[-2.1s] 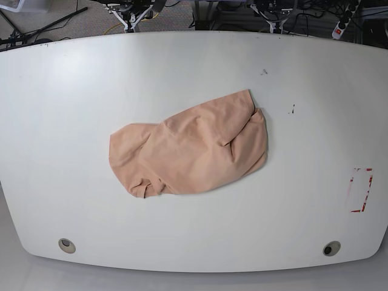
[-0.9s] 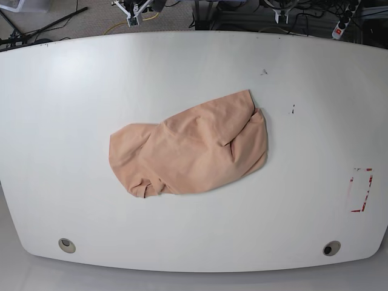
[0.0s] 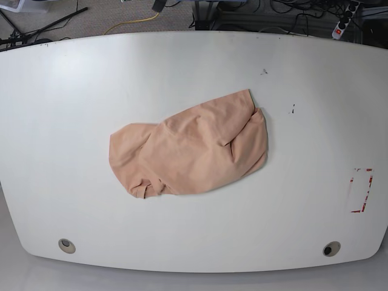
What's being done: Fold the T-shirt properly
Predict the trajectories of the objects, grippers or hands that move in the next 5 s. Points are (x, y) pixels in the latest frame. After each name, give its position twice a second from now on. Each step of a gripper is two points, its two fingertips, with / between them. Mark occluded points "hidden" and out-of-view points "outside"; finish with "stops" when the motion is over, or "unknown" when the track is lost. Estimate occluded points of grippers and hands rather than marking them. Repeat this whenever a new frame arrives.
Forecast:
peach T-shirt: (193, 147) (193, 147) (193, 147) (193, 147) (193, 147) (193, 147) (193, 147) (193, 147) (193, 149) (186, 159) (173, 192)
robot's left gripper: outside outside (325, 25)/(307, 23) (330, 43)/(298, 41) (331, 57)/(300, 55) (333, 69)/(301, 68) (333, 74)/(301, 73) (334, 79)/(302, 77) (333, 81)/(301, 79) (295, 97)/(264, 89) (280, 107)/(250, 97)
robot's right gripper: outside outside (126, 35)/(118, 36) (126, 88)/(117, 89) (114, 151)/(98, 153) (119, 186)/(101, 188) (132, 187)/(111, 188) (145, 180)/(124, 183) (141, 187)/(140, 187) (138, 210)/(138, 210) (127, 267)/(126, 267)

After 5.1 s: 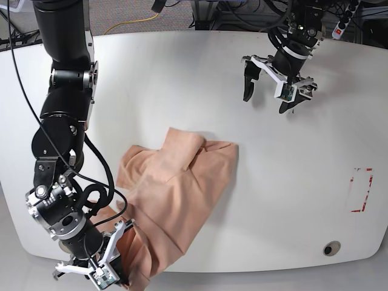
peach T-shirt: (170, 200) (136, 222) (154, 227) (167, 224) (175, 220) (184, 216) (184, 218) (183, 219) (183, 220) (177, 223) (168, 222)
robot's left gripper: (280, 109)/(250, 98) (261, 124)/(231, 112) (268, 138)/(237, 128) (277, 136)/(247, 128) (263, 123)/(234, 111) (227, 140)/(200, 127) (210, 154)/(183, 146) (195, 153)/(169, 142) (201, 157)/(184, 152) (193, 154)/(192, 153) (240, 158)/(239, 158)
robot's right gripper: (120, 281)/(119, 282) outside outside outside outside outside outside outside outside outside outside

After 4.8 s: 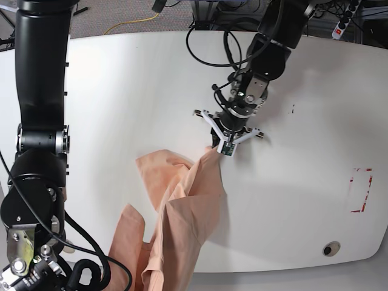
peach T-shirt: (170, 227) (177, 218) (223, 226) (232, 234) (196, 226) (172, 200) (181, 173) (193, 159) (207, 138) (208, 129) (209, 120)
robot's left gripper: (217, 151)/(216, 151) (292, 177)/(291, 177) (354, 217)/(353, 217) (384, 269)/(383, 269) (357, 243)/(355, 243) (326, 186)/(325, 186) (312, 160)/(311, 159) (319, 129)/(318, 129) (337, 98)/(336, 98) (358, 86)/(357, 86) (368, 89)/(344, 83)
robot's right gripper: outside outside outside (67, 290)/(67, 290) (48, 274)/(47, 273) (47, 213)/(46, 213) (69, 184)/(68, 184) (87, 143)/(86, 144) (91, 112)/(90, 112) (90, 96)/(90, 96) (102, 100)/(74, 104)

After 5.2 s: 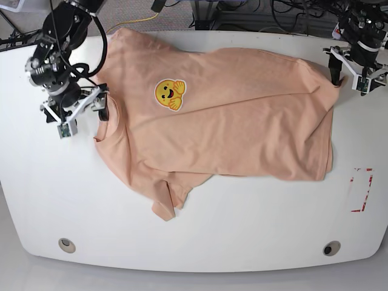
peach T-shirt: (209, 116) (209, 116) (210, 116) (211, 116) (211, 116) (211, 116) (209, 120) (207, 122) (207, 124) (219, 176) (238, 253)
robot's left gripper: (362, 95)/(338, 87) (369, 119)/(344, 112) (381, 122)/(356, 118) outside/(364, 133) (371, 159)/(345, 157) (347, 156)/(324, 154) (329, 154)/(315, 153) (317, 161)/(316, 161) (321, 163)/(320, 163) (342, 206)/(341, 206) outside
robot's right gripper: (105, 119)/(77, 124) (117, 168)/(93, 172) (134, 177)/(113, 180) (128, 175)/(123, 176) (126, 176)/(125, 176) (126, 176)/(125, 176) (124, 185)/(123, 185) (118, 183)/(117, 183) (115, 185)/(114, 185) (100, 240)/(100, 240) outside

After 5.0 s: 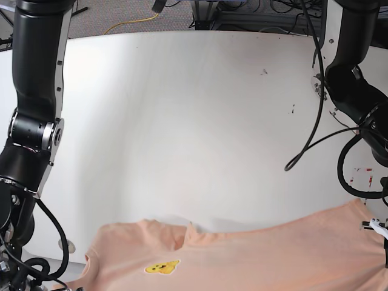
peach T-shirt: (239, 258) (229, 227) (212, 181) (207, 151) (211, 136) (212, 126) (212, 122) stops
robot's left gripper: outside (380, 238)/(379, 237) (349, 172)/(348, 171) (347, 139)/(346, 138) (348, 113)/(346, 112) (357, 103)/(340, 95) (385, 94)/(369, 90) (374, 112)/(357, 111) (357, 98)/(341, 95) (361, 89)/(345, 87) (364, 91)/(348, 88)
robot's right gripper: outside (83, 283)/(83, 283) (93, 180)/(92, 180) (100, 131)/(99, 131) (109, 101)/(108, 101) (120, 75)/(100, 80) (121, 74)/(101, 81) (126, 97)/(107, 103) (131, 106)/(112, 112) (117, 119)/(117, 119) (106, 132)/(105, 132)

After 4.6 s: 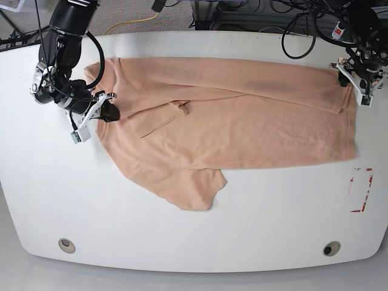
robot's left gripper: (361, 90)/(346, 87) (365, 90)/(349, 87) (365, 90)/(349, 87) (365, 90)/(349, 87) (379, 97)/(363, 96) (383, 114)/(366, 114) (384, 114)/(367, 113) outside/(368, 134) (380, 158)/(356, 162) (365, 155)/(344, 161) (345, 164)/(343, 164)
robot's right gripper: (115, 121)/(115, 121) (106, 132)/(99, 134) (145, 132)/(127, 140) (151, 136)/(134, 146) (141, 150)/(122, 159) (120, 175)/(102, 178) (136, 173)/(119, 174) (145, 178)/(140, 179) (143, 181)/(142, 181) (144, 181)/(142, 181) (139, 183)/(138, 183)

